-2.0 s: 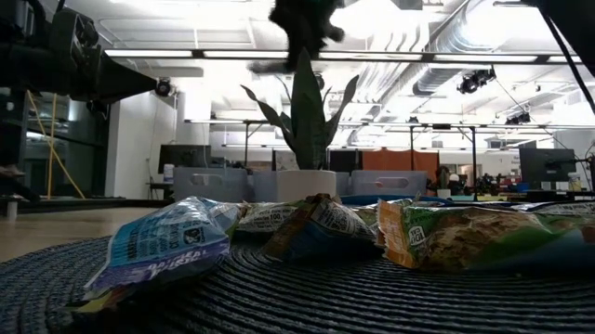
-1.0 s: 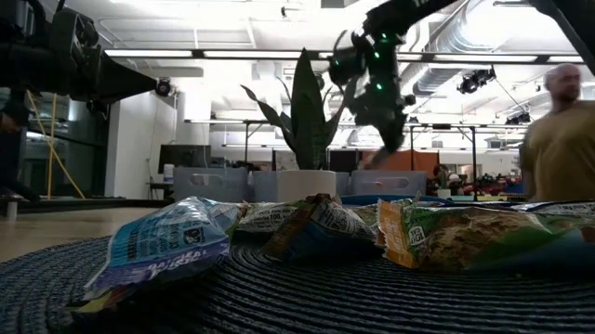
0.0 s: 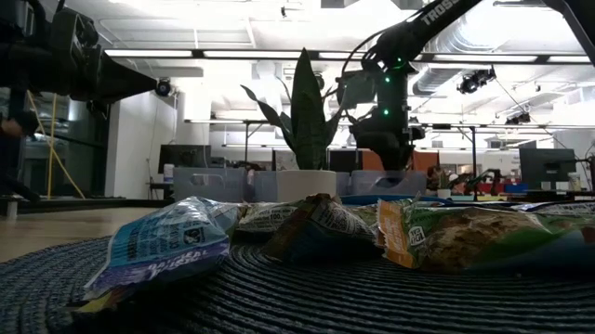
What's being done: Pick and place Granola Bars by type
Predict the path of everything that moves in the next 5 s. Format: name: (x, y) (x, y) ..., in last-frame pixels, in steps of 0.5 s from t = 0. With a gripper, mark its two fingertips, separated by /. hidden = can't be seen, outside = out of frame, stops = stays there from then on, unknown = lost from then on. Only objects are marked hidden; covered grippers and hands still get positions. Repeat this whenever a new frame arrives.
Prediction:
green and orange granola bar: (493, 238) (493, 238) (493, 238) (493, 238) (493, 238) (493, 238) (493, 238) (493, 238) (493, 236) (493, 217) (493, 199)
blue and purple granola bar: (163, 249) (163, 249) (163, 249) (163, 249) (163, 249) (163, 249) (163, 249) (163, 249) (160, 248) (147, 246) (135, 243)
blue plate: (395, 204) (395, 204) (395, 204) (395, 204) (395, 204) (395, 204) (395, 204) (395, 204) (396, 204) (402, 205) (407, 205)
right gripper: (397, 184)/(389, 182) (404, 160)/(392, 163) (404, 108)/(392, 106) (427, 77)/(421, 73) (457, 61)/(449, 67) (469, 106)/(456, 118) (468, 185)/(446, 182) (513, 226)/(455, 222) (498, 245)/(452, 234) (498, 229)/(456, 220) (498, 213)/(460, 206)

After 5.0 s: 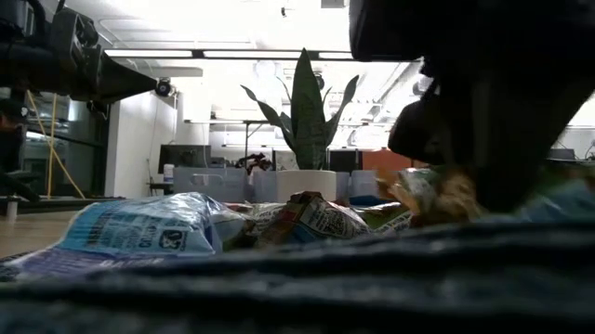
green and orange granola bar: (493, 199) (428, 45) (358, 11) (358, 48) (358, 84) (363, 138) (386, 173) (395, 187) hidden hidden hidden
right gripper: (498, 213)/(460, 206) (381, 45)/(374, 48) (351, 5)/(344, 7) (350, 45)/(344, 45) (348, 84)/(344, 82) (351, 138)/(348, 135) (375, 174)/(370, 172) (394, 186)/(384, 184) (384, 139)/(376, 133) (375, 91)/(368, 82) (374, 52)/(375, 34)

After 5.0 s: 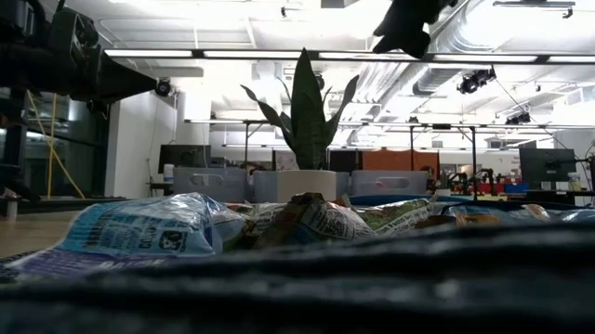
right gripper: (374, 52)/(375, 34) (420, 82)/(418, 78) (417, 149)/(415, 145) (388, 180)/(383, 176) (377, 198)/(372, 193) (375, 206)/(369, 202) (375, 210)/(369, 205) stops

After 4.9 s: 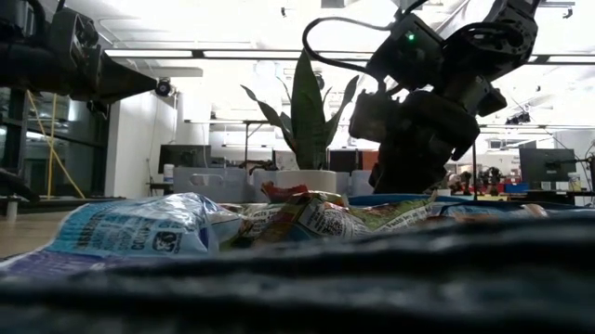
blue and purple granola bar: (126, 245) (174, 240) (193, 234) (194, 234) (196, 234) (210, 234) stops
green and blue granola bar: (314, 228) (325, 225) (329, 222) stops
blue and orange granola bar: (476, 225) (450, 225) (433, 223) stops
blue and white granola bar: (572, 228) (551, 228) (537, 226) stops
dark blue woven placemat: (301, 276) (310, 279) (322, 277) stops
blue plate: (404, 205) (394, 205) (387, 205) stops
right gripper: (374, 212)/(369, 209) (364, 211)/(359, 208) (360, 211)/(355, 208) (337, 206)/(334, 203) (321, 196)/(317, 193) (323, 175)/(319, 172) (329, 157)/(322, 153) (350, 178)/(327, 173) (348, 190)/(321, 184) (345, 196)/(316, 188) (351, 201)/(316, 194)

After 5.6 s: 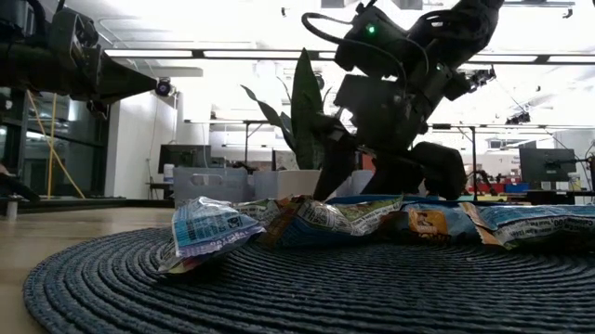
red-trimmed granola bar: hidden (301, 206) (297, 201) (301, 145) (320, 24) hidden (316, 68) (316, 140) (307, 161) (303, 167) hidden
green and blue granola bar: (329, 222) (326, 222) (319, 221) stops
blue and orange granola bar: (433, 223) (428, 222) (417, 221) (412, 220) stops
blue and white granola bar: (537, 226) (534, 226) (525, 225) stops
blue plate: (387, 205) (382, 205) (375, 204) stops
right gripper: (358, 208)/(315, 200) (353, 210)/(315, 204) (340, 204)/(319, 198) (329, 149)/(323, 144) (333, 34)/(327, 29) outside (330, 74)/(326, 71) (329, 141)/(325, 138) (323, 162)/(318, 159) (321, 167)/(314, 164) (323, 155)/(313, 150)

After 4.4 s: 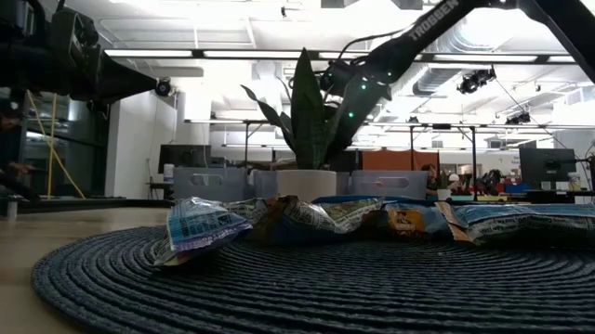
right gripper: (321, 167)/(315, 164) (323, 168)/(311, 163) (325, 102)/(317, 96) (332, 26)/(328, 22) (344, 33)/(340, 29) (358, 60)/(353, 56) (390, 128)/(365, 132) (382, 151)/(363, 157) (403, 188)/(385, 188) (399, 206)/(381, 203) (391, 210)/(376, 207)

